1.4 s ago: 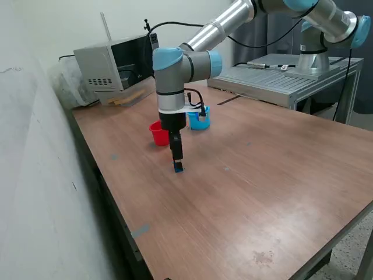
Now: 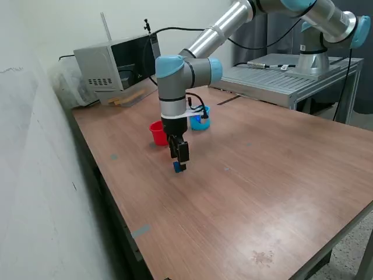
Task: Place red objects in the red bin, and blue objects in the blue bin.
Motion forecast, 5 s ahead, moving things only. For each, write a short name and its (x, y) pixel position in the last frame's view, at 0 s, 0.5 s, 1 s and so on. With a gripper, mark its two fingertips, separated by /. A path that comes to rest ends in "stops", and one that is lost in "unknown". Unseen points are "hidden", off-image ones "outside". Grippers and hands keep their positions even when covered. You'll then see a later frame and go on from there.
small blue block: (178, 167) (178, 167) (178, 156) (182, 132) (188, 108) (196, 99) hidden hidden hidden hidden hidden
gripper: (175, 157)/(183, 170) (179, 167)/(179, 167) (177, 159)/(177, 159) (189, 127)/(189, 127) (190, 102)/(190, 102) (196, 98)/(196, 98) (202, 101)/(202, 101) (195, 94)/(208, 101) (204, 73)/(220, 79) (229, 41)/(248, 46) (246, 30)/(265, 34)

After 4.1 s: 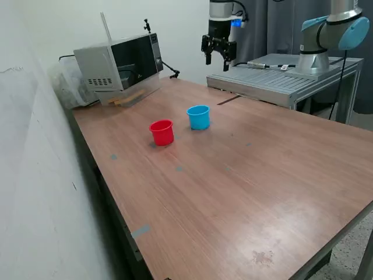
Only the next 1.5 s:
gripper: (209, 66)/(225, 72) (234, 37)/(253, 42) (247, 30)/(267, 33) (249, 29)/(268, 32)

